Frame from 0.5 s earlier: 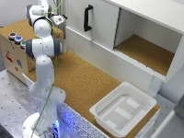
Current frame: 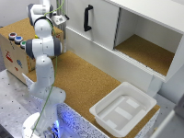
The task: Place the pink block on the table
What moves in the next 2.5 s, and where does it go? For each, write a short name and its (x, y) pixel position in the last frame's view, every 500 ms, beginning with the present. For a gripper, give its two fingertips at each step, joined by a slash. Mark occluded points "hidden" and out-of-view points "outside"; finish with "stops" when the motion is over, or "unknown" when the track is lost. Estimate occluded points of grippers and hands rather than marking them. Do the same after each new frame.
pink block: hidden hidden hidden (55, 53) (59, 61) (64, 68)
white robot gripper: (46, 33)/(51, 32) (48, 40)/(53, 40) (50, 46)/(55, 47) (52, 53)/(57, 54) (57, 62)/(62, 60) (62, 70)/(66, 67)

